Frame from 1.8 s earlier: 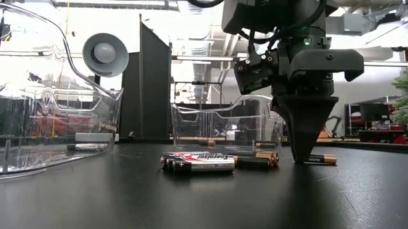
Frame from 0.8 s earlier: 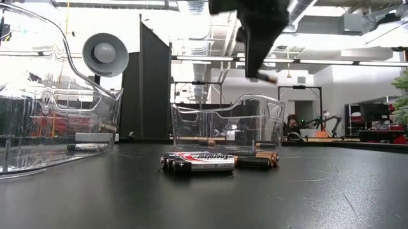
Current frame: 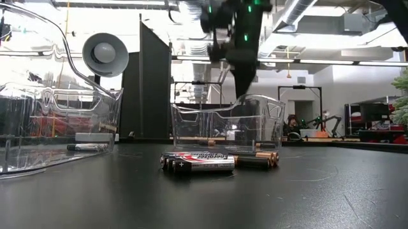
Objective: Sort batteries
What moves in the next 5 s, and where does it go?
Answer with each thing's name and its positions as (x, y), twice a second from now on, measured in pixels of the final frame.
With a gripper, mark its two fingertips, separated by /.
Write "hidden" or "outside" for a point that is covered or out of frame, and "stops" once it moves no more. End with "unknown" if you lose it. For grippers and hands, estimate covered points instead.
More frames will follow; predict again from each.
black and copper Duracell battery: (247, 102) (263, 141) (266, 143) (268, 146) (268, 146) (268, 146) (268, 146) hidden hidden hidden hidden
black and copper Duracell battery: (248, 163) (248, 163) (248, 163) (248, 163) (248, 163) (248, 163) (248, 163) (249, 163) (252, 163) (253, 160) (247, 143)
right gripper: (241, 102)/(239, 101) (258, 141)/(257, 139) (252, 132)/(250, 130) (245, 119)/(243, 116) (235, 84)/(233, 82) (236, 94)/(233, 91) (243, 134)/(239, 130) (250, 155)/(245, 150) (255, 163)/(250, 158) (259, 167)/(253, 161) (254, 149)/(248, 144)

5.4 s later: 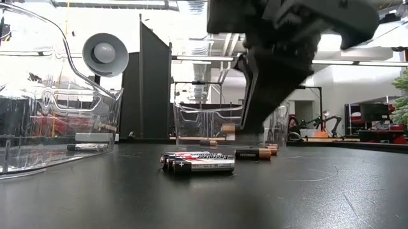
black and copper Duracell battery: (242, 129) (224, 70) (237, 60) (262, 108) (268, 135) (271, 144) stops
right gripper: (251, 135)/(244, 130) (229, 73)/(224, 70) (241, 63)/(238, 61) (265, 110)/(262, 108) (270, 137)/(267, 135) (272, 141)/(268, 138) (261, 122)/(259, 120) (234, 65)/(231, 63) (245, 121)/(241, 119) (250, 147)/(246, 144) (252, 161)/(249, 157)

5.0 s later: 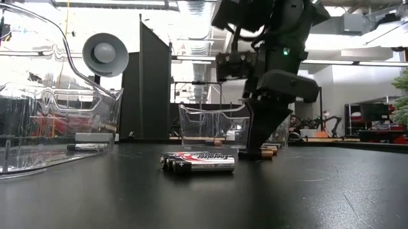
black and copper Duracell battery: (256, 155) (252, 155) (251, 155) (249, 154) (238, 147) (219, 124) (212, 90) (214, 90) (220, 118) (218, 135) (219, 138)
right gripper: (252, 161)/(249, 157) (252, 150)/(248, 147) (262, 155)/(256, 150) (263, 163)/(258, 157) (251, 154)/(247, 150) (232, 129)/(228, 126) (220, 94)/(217, 91) (220, 92)/(218, 90) (225, 120)/(223, 118) (224, 137)/(222, 135) (221, 137)/(221, 135)

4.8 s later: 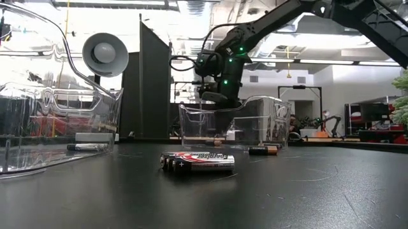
black and copper Duracell battery: (218, 136) (220, 142) (220, 143) (220, 143) (219, 144) (213, 144) (208, 144) stops
black and copper Duracell battery: (263, 151) (263, 151) (263, 151) (263, 151) (267, 153) (277, 161) (295, 177) hidden hidden hidden hidden
right gripper: (222, 137)/(221, 135) (219, 137)/(222, 135) (226, 124)/(228, 121) (235, 107)/(235, 105) (255, 111)/(252, 108) (258, 106)/(254, 103) (258, 75)/(254, 73) (302, 116)/(273, 97) (366, 209)/(299, 163) (390, 199)/(298, 148) (403, 164)/(291, 112)

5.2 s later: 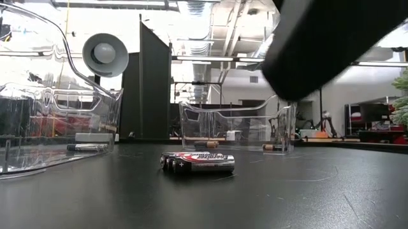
clear plastic bin: (54, 102) (54, 102) (59, 101) (61, 103) (62, 105) stops
right gripper: (407, 149)/(288, 98) (407, 184)/(286, 117) (331, 228)/(234, 162) (334, 228)/(235, 163) (336, 228)/(236, 164) (310, 219)/(226, 158) (239, 194)/(198, 142) (271, 157)/(243, 126) (312, 155)/(273, 131) (368, 228)/(264, 189) (377, 228)/(258, 216)
left gripper: outside (0, 57)/(35, 42) (0, 140)/(31, 97) outside outside outside (0, 146)/(87, 100) (0, 179)/(105, 119) (0, 210)/(120, 150) (9, 228)/(137, 206) (59, 228)/(180, 221)

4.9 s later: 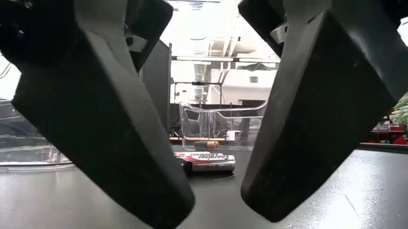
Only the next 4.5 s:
black and copper Duracell battery: hidden (159, 226) (188, 225) (182, 209) (213, 61) hidden hidden hidden (186, 25) (215, 77)
right gripper: (389, 228)/(268, 217) (331, 228)/(220, 211) (354, 228)/(234, 198) (386, 102)/(278, 92) (300, 87)/(263, 69) outside outside outside (205, 41)/(201, 39) (262, 50)/(259, 46)
left gripper: (45, 228)/(175, 223) (118, 228)/(198, 213) (163, 228)/(207, 216) (169, 228)/(201, 204) (175, 73)/(214, 59) (171, 58)/(198, 47) (167, 42)/(183, 36) (163, 27)/(167, 24) (178, 29)/(184, 25) (210, 79)/(216, 76)

